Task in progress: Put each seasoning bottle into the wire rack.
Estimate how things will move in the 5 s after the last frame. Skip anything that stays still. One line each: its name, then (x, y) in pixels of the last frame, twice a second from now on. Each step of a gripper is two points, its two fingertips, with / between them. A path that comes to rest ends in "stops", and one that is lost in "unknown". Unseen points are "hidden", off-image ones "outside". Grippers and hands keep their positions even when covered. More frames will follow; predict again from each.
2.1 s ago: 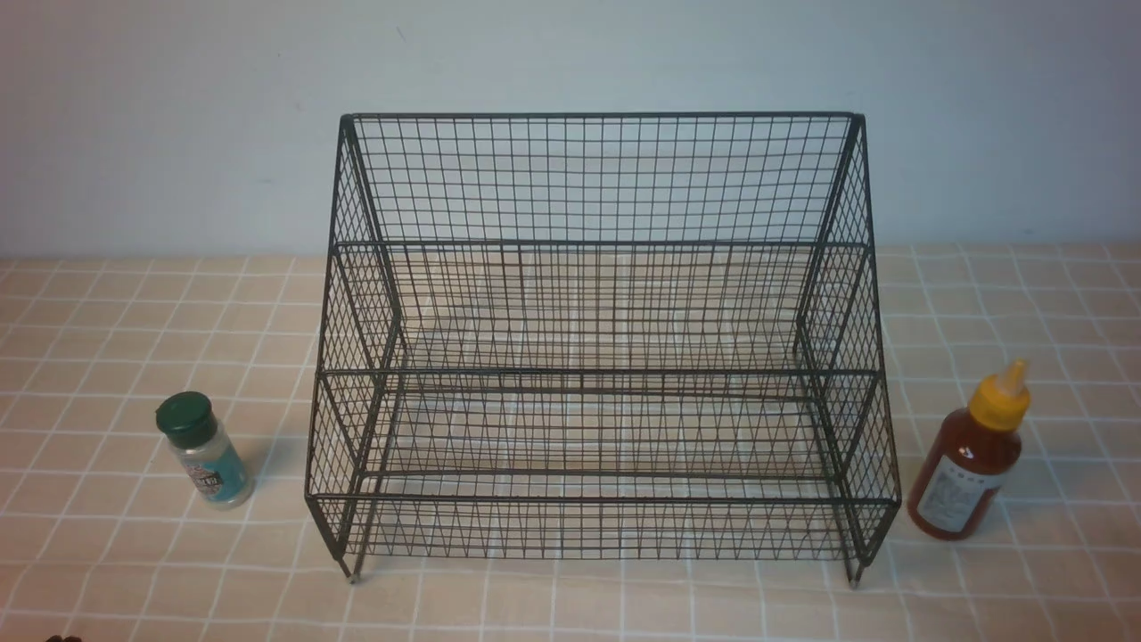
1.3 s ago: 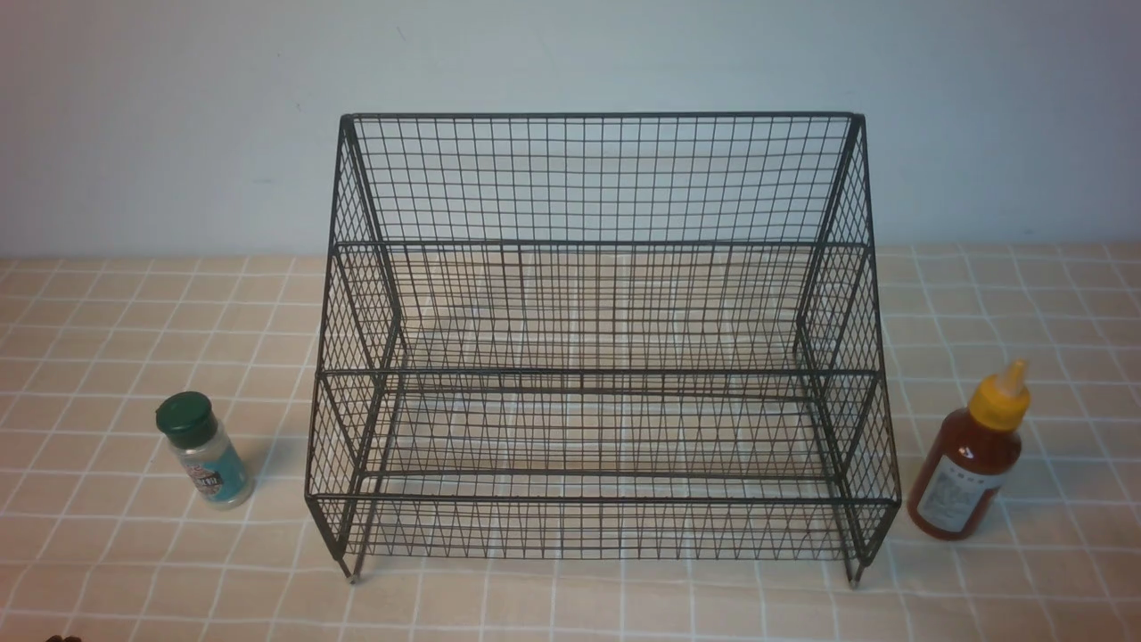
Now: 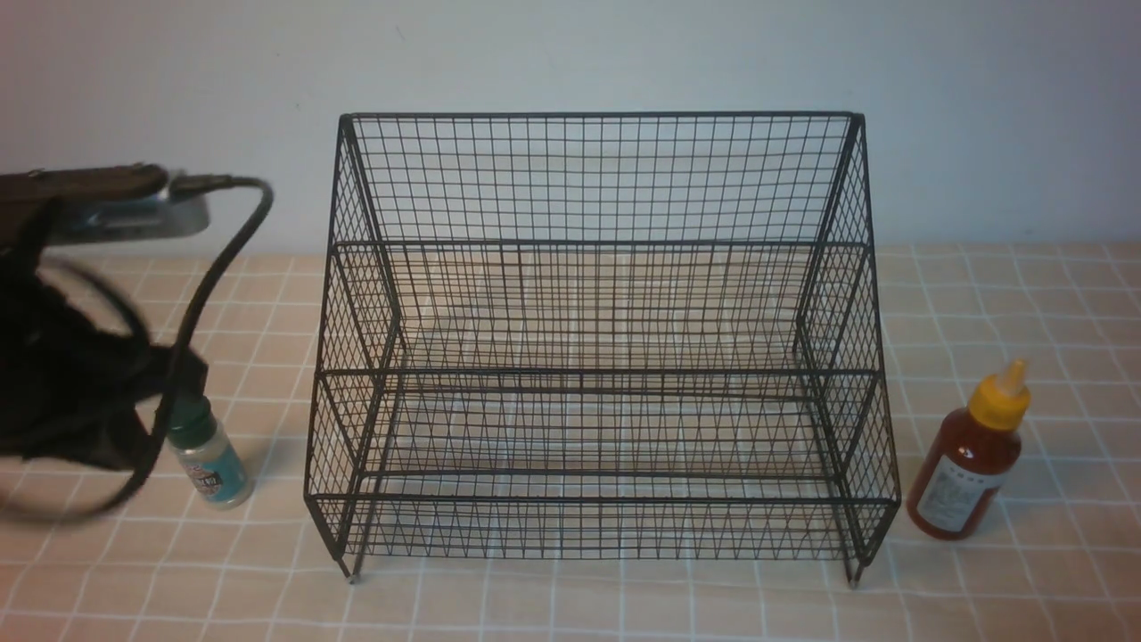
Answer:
green-capped seasoning shaker: (205, 449) (205, 449) (205, 449) (182, 434) (125, 396) (279, 384) (415, 429) (430, 446) (439, 449) stops
robot's left gripper: (131, 455)/(131, 455) (166, 414)/(179, 414) (143, 390)/(234, 398) (170, 408)/(225, 413) (77, 350)/(137, 355) (262, 338)/(323, 345) (387, 396)/(438, 407) (389, 395)/(460, 411) (300, 170)/(303, 171) outside (29, 603)/(29, 603)

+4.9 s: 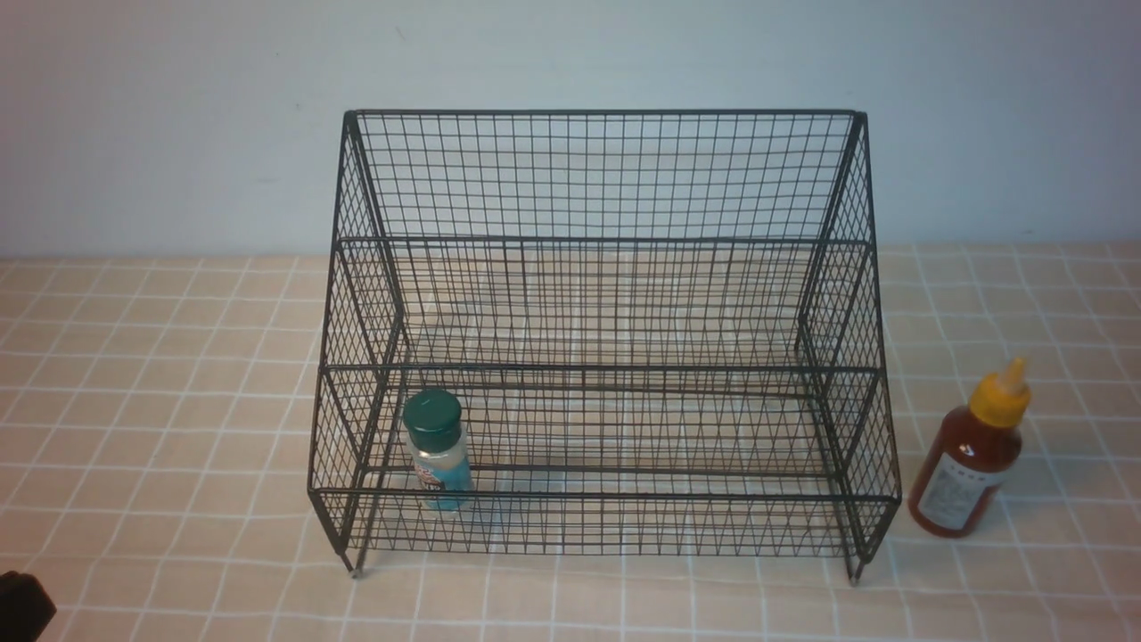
red sauce bottle with yellow cap: (968, 458) (968, 458) (968, 458) (1005, 387) (836, 326) (752, 436) (749, 455) stops
robot's left gripper: (28, 602)/(28, 602) (29, 607)/(29, 607) (25, 624)/(25, 624) (19, 620)/(19, 620) (14, 618)/(14, 618) (13, 620)/(13, 620) (13, 624)/(13, 624) (13, 624)/(13, 624) (13, 622)/(13, 622) (20, 623)/(20, 623) (22, 624)/(22, 624)
robot's right gripper: outside (1079, 381)/(1126, 379) (976, 397)/(1057, 395) (1024, 342)/(1073, 340) (852, 264)/(896, 250) (729, 394)/(771, 375) (730, 401)/(787, 378) (826, 145)/(895, 117) outside outside outside

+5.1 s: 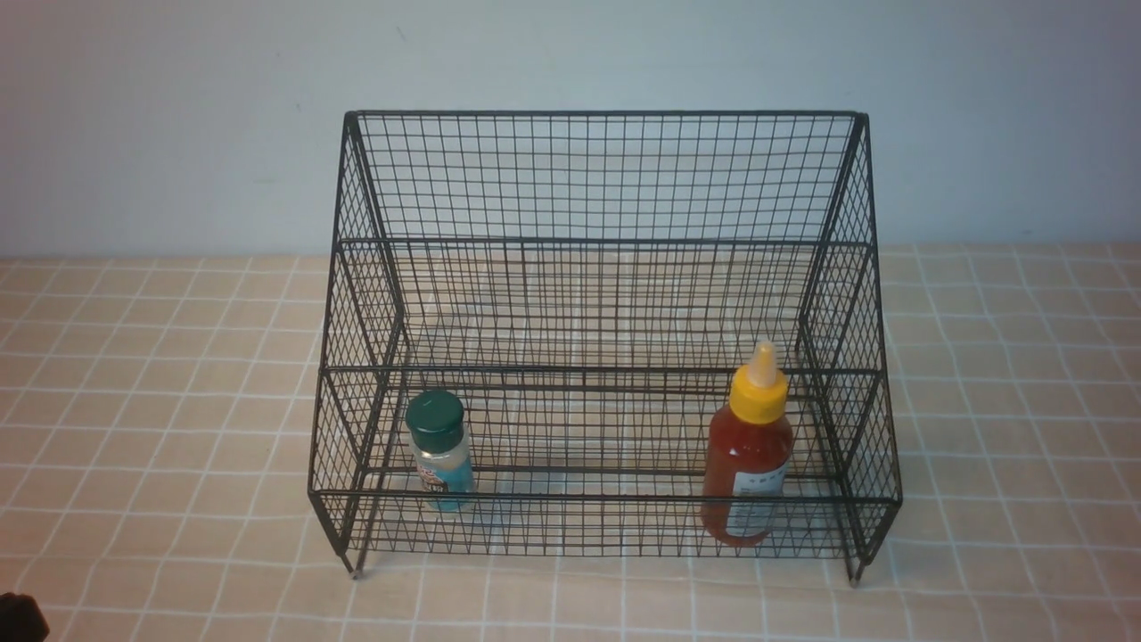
robot's left gripper: (22, 624)/(22, 624) (10, 623)/(10, 623) outside outside outside stops

